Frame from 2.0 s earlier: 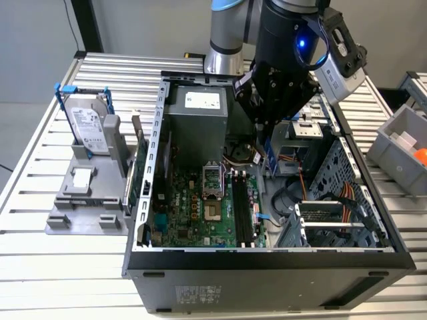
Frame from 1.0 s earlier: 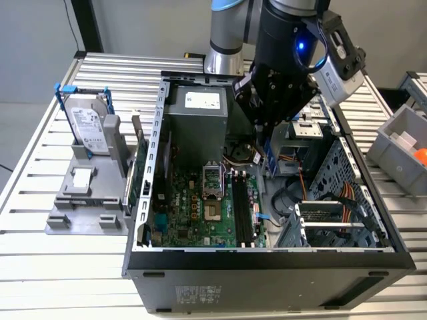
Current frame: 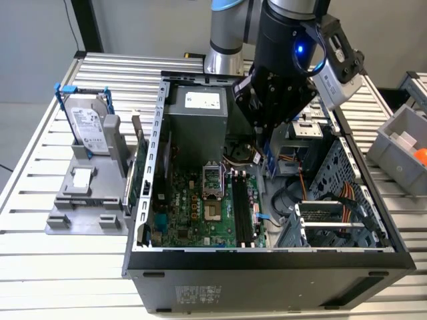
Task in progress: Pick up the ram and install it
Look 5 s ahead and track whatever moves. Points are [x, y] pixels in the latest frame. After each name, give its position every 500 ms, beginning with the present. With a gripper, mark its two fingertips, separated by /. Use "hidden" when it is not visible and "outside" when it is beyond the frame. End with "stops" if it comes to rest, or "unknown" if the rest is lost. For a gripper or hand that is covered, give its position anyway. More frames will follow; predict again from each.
blue RAM stick: [268, 156] [268, 156] [268, 157] [267, 158] [267, 158] [266, 159] [266, 160] [265, 162] stops
black robot gripper: [262, 149]/[267, 148] [262, 150]/[267, 149] [262, 151]/[267, 149] [261, 151]/[266, 150] [261, 152]/[266, 150] [260, 153]/[266, 152] [260, 154]/[265, 153] [260, 156]/[265, 154] stops

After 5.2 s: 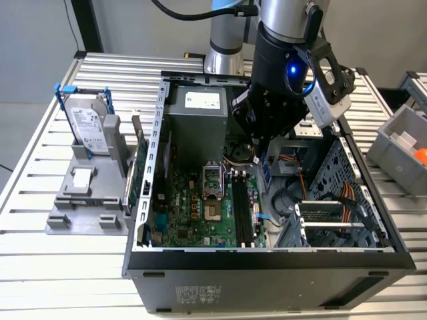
blue RAM stick: [264, 165] [264, 165] [264, 165] [264, 166] [263, 167] [262, 169] [261, 171] [261, 173] [262, 177] [263, 180] [263, 182]
black robot gripper: [259, 159]/[264, 157] [259, 159]/[264, 157] [259, 159]/[264, 158] [259, 160]/[264, 159] [258, 162]/[263, 160] [258, 164]/[263, 163] [257, 166]/[263, 165] [257, 169]/[263, 168] [259, 172]/[264, 171] [259, 174]/[265, 174] [259, 176]/[264, 175]

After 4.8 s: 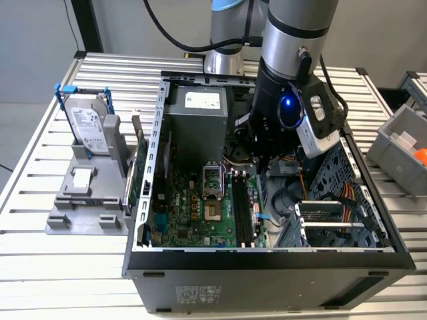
blue RAM stick: [263, 181] [262, 183] [262, 185] [261, 187] [260, 188] [259, 191] [259, 193] [258, 195] [257, 198] [257, 200] [256, 202]
black robot gripper: [259, 175]/[264, 175] [258, 177]/[264, 177] [258, 179]/[263, 179] [257, 181]/[263, 181] [257, 183]/[262, 182] [256, 186]/[261, 185] [255, 188]/[261, 187] [255, 191]/[260, 190] [254, 193]/[259, 192] [254, 196]/[259, 195] [253, 198]/[258, 198]

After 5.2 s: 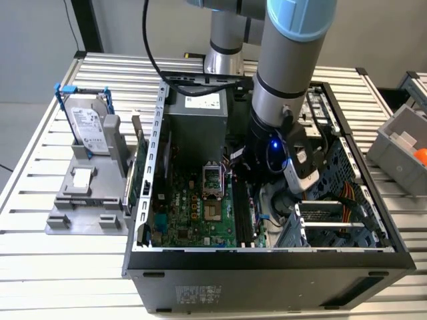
blue RAM stick: [256, 203] [255, 206] [255, 207] [254, 209] [254, 210] [254, 210] stops
black robot gripper: [253, 199]/[258, 199] [253, 202]/[257, 201] [252, 203]/[257, 203] [252, 205]/[256, 204] [252, 206]/[256, 205] [251, 207]/[256, 206] stops

